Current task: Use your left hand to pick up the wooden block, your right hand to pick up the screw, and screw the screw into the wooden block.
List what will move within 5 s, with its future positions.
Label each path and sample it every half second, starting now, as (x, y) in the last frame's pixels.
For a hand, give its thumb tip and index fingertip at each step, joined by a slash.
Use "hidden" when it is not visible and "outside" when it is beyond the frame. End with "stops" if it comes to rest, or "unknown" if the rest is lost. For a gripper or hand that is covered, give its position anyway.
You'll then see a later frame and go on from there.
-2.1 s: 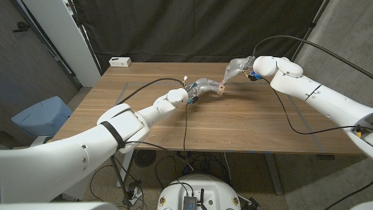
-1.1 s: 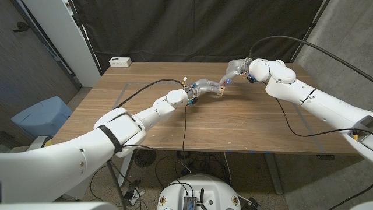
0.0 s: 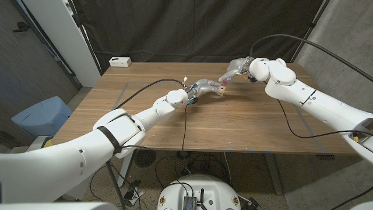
right robot hand: (219, 80)/(228, 80) (221, 82)/(226, 79) (223, 83)/(225, 78) (225, 83)/(224, 79) (226, 84)/(225, 79) (227, 84)/(225, 79) (226, 84)/(226, 80) (226, 85)/(226, 80) (224, 85)/(227, 80) (222, 83)/(229, 82) (220, 82)/(230, 82)

